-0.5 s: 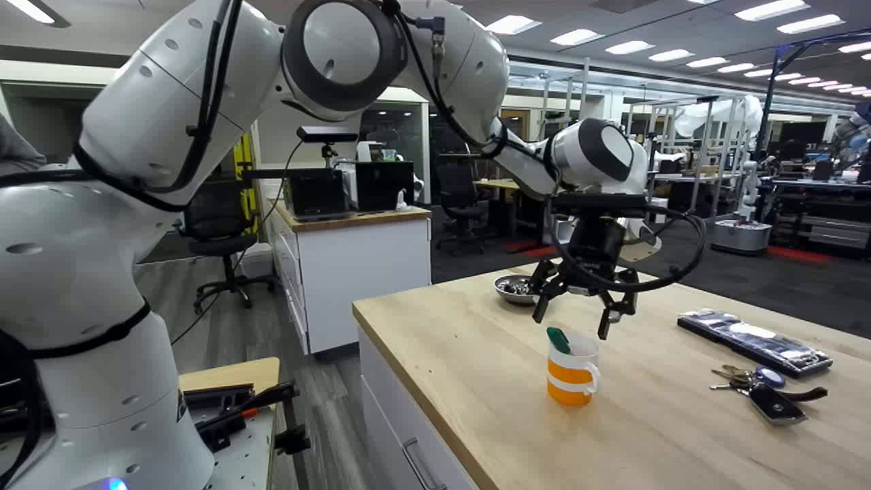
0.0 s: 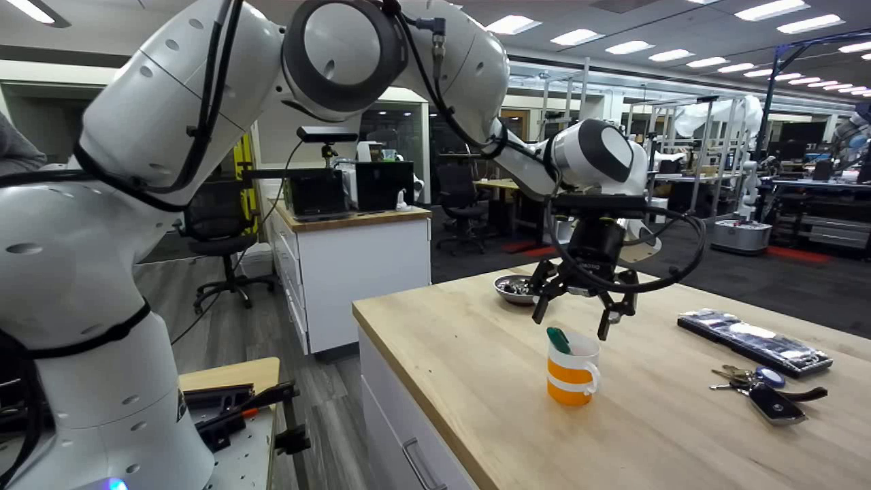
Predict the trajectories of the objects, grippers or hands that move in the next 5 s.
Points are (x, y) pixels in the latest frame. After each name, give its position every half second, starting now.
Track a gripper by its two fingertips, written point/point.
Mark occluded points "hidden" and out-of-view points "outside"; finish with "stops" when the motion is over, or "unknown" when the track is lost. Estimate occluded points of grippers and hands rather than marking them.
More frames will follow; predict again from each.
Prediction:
green-capped marker: (569, 357) (569, 357) (569, 357) (569, 357) (569, 357) (569, 357) (570, 357) (573, 335) (577, 305) (576, 288) (564, 299)
black robot gripper: (536, 323)/(602, 339) (536, 324)/(601, 340) (536, 325)/(600, 341) (536, 327)/(600, 343) (532, 332)/(596, 351) (532, 341)/(585, 360) (544, 349)/(571, 359) (551, 330)/(571, 336) (556, 301)/(575, 306) (556, 286)/(574, 290) (545, 299)/(561, 304)

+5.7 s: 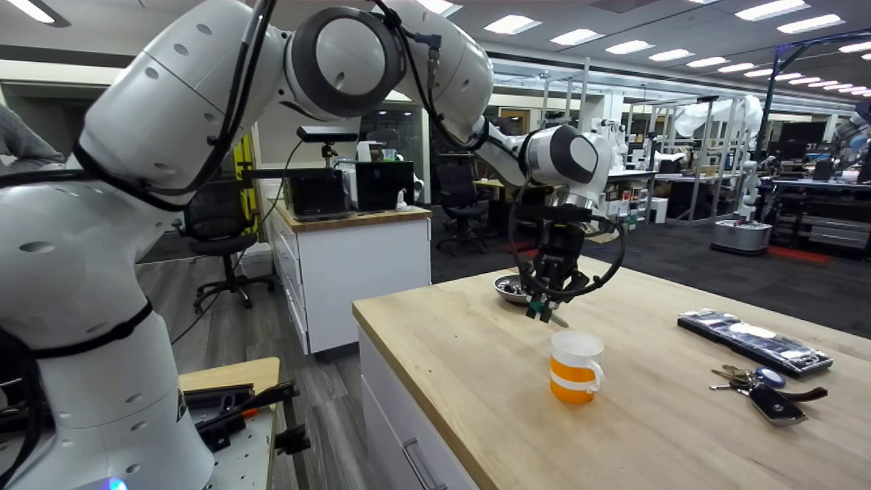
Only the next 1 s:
green-capped marker: (548, 314) (536, 329) (523, 343)
black robot gripper: (531, 317)/(543, 323) (508, 323)/(525, 331) (485, 328)/(508, 339)

